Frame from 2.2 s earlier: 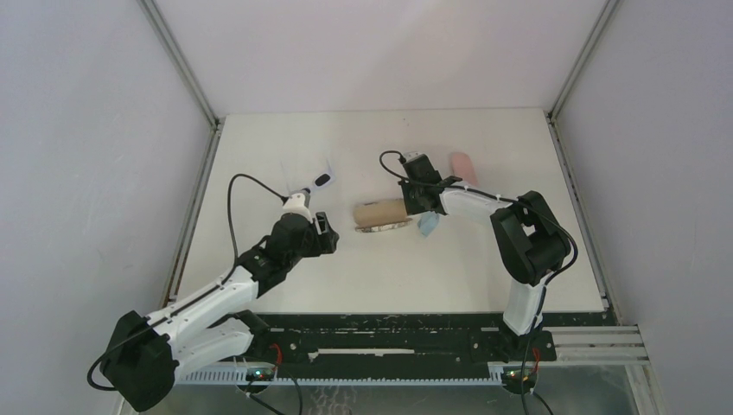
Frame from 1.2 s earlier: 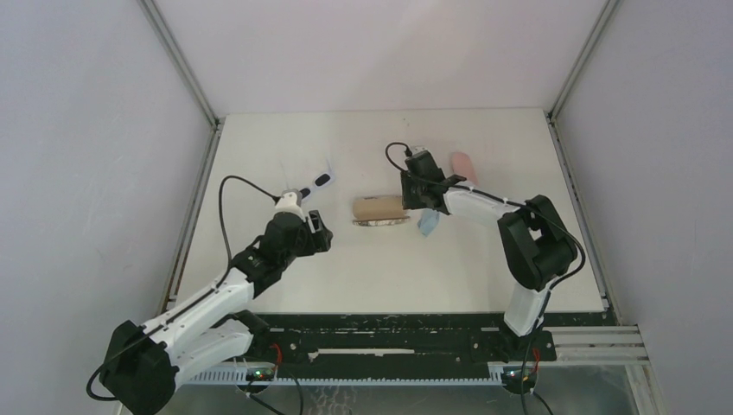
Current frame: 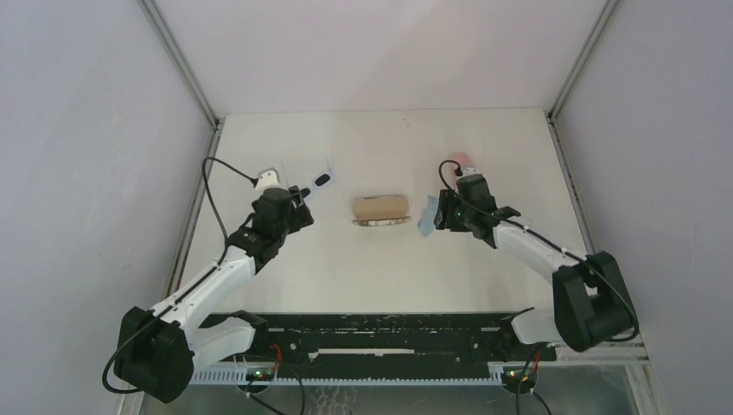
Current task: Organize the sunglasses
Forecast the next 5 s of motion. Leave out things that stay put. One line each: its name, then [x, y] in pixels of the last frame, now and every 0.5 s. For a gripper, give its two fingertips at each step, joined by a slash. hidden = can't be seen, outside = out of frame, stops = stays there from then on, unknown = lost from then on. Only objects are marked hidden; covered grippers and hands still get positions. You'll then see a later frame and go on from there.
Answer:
light blue cleaning cloth: [429, 216] [429, 216] [416, 229] [394, 259] [382, 289] [383, 289] [383, 289] hidden hidden hidden [387, 283]
left gripper: [313, 220]/[297, 188] [313, 225]/[297, 197] [311, 227]/[291, 205] [307, 229]/[283, 210] [308, 231]/[284, 212] [310, 233]/[286, 214] [311, 236]/[288, 215] [312, 236]/[289, 214] [312, 236]/[289, 214] [318, 237]/[295, 214] [324, 238]/[302, 214]
right gripper: [436, 227]/[442, 193] [432, 222]/[436, 193] [418, 233]/[420, 210] [397, 262]/[397, 248] [386, 291]/[383, 282] [387, 298]/[381, 289] [387, 306]/[379, 296] [387, 309]/[379, 301] [387, 310]/[380, 304] [395, 300]/[389, 294] [404, 291]/[399, 284]

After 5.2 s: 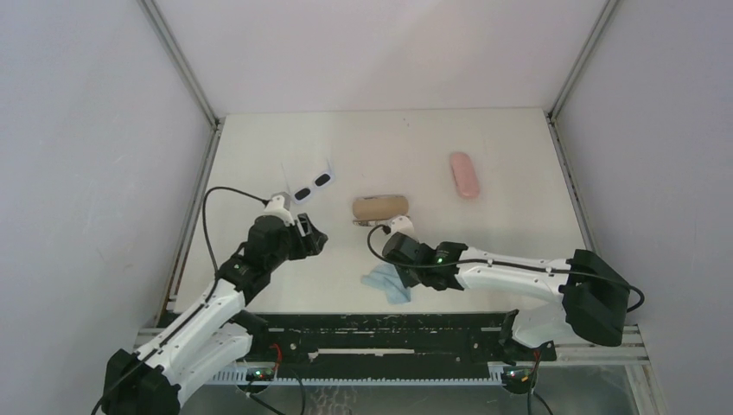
light blue cleaning cloth: [387, 283] [391, 279] [394, 277] [396, 277] [396, 278] [397, 278] [397, 279] [397, 279] [399, 279] [400, 277] [402, 272]
left gripper: [326, 238]/[305, 214] [342, 244]/[325, 219] [366, 252]/[354, 226] [381, 255]/[370, 232] [384, 261]/[371, 239] [384, 266]/[372, 245] [384, 270]/[372, 250] [386, 273]/[373, 252] [385, 272]/[378, 264] [384, 272]/[381, 268] [386, 265]/[384, 262]
right gripper: [408, 287]/[403, 280] [412, 279]/[407, 272] [418, 278]/[413, 270] [421, 279]/[415, 271] [422, 279]/[416, 271] [422, 279]/[416, 271] [423, 279]/[417, 272] [423, 279]/[417, 272] [423, 279]/[417, 272] [424, 276]/[418, 269] [425, 266]/[419, 259]

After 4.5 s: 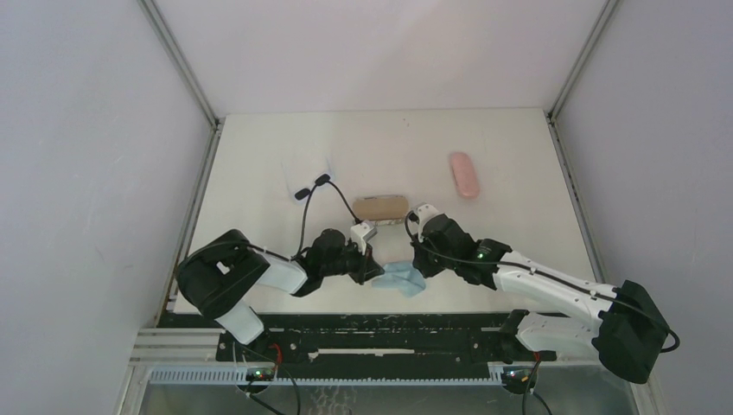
left gripper: [384, 272]/[381, 268] [386, 265]/[384, 261] [385, 264]/[384, 260] [385, 264]/[384, 260] [383, 263]/[382, 259] [383, 262]/[381, 258] [385, 254]/[383, 250] stops
right gripper: [424, 276]/[418, 269] [425, 266]/[419, 259] [427, 256]/[421, 250] [423, 255]/[419, 221] [423, 254]/[420, 218] [423, 253]/[421, 217] [420, 260]/[414, 225] [413, 261]/[403, 227] [407, 258]/[394, 228] [410, 258]/[398, 228] [415, 258]/[404, 229]

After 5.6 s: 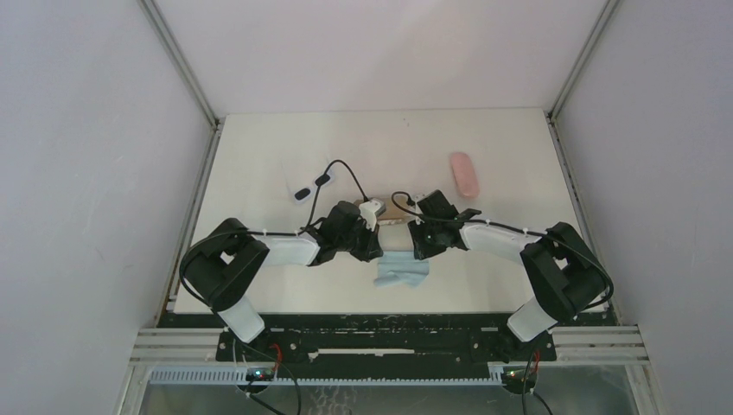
right gripper: [419, 258]/[411, 229] [422, 258]/[415, 236] [426, 257]/[419, 243] [428, 258]/[422, 250] [429, 268]/[421, 258] [430, 273]/[422, 265] [430, 262]/[424, 256] [427, 253]/[421, 240] [421, 250]/[415, 218] [413, 246]/[409, 211] [408, 243]/[405, 207]

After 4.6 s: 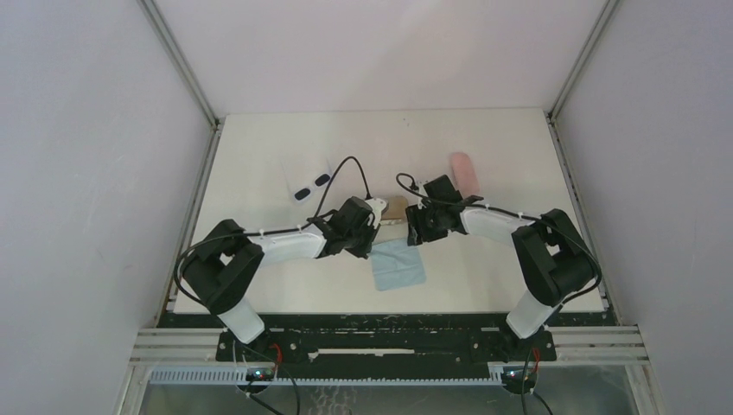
left gripper: [369, 256]/[370, 252] [368, 255]/[369, 251] [367, 254]/[368, 251] [367, 254]/[368, 250] [368, 252]/[370, 249] [377, 247]/[378, 243] [382, 246]/[384, 243] [382, 252]/[383, 249] [380, 260]/[382, 257] [379, 268]/[380, 264] [378, 275]/[381, 263]
right gripper: [411, 245]/[408, 210] [407, 242]/[403, 206] [406, 242]/[403, 216] [405, 243]/[402, 226] [408, 246]/[405, 238] [418, 251]/[415, 246] [422, 256]/[418, 249] [423, 260]/[418, 253] [423, 264]/[419, 258] [424, 269]/[419, 263] [423, 274]/[415, 257]

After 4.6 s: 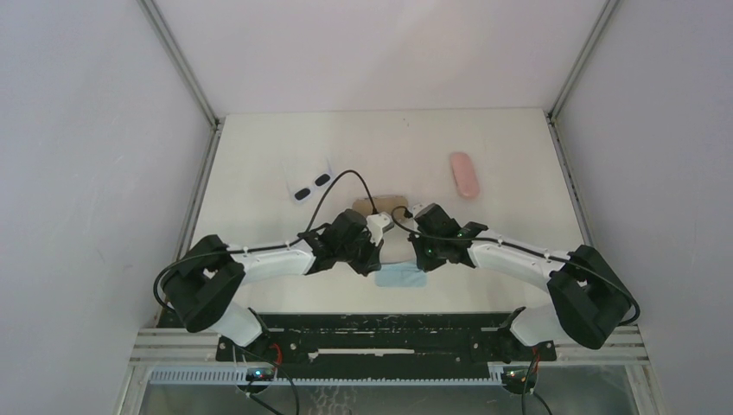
left gripper: [379, 269]/[380, 266] [378, 277]/[381, 262] [377, 284]/[381, 258] [375, 273]/[375, 245] [378, 262]/[377, 232] [380, 267]/[386, 235] [379, 272]/[391, 240] [378, 275]/[387, 256] [378, 276]/[383, 268] stops
right gripper: [424, 271]/[418, 265] [423, 275]/[414, 254] [424, 278]/[412, 244] [427, 270]/[420, 234] [424, 266]/[421, 229] [425, 267]/[422, 230] [426, 268]/[424, 230] [426, 268]/[425, 230] [425, 270]/[424, 233] [421, 268]/[425, 234] [424, 259]/[428, 244]

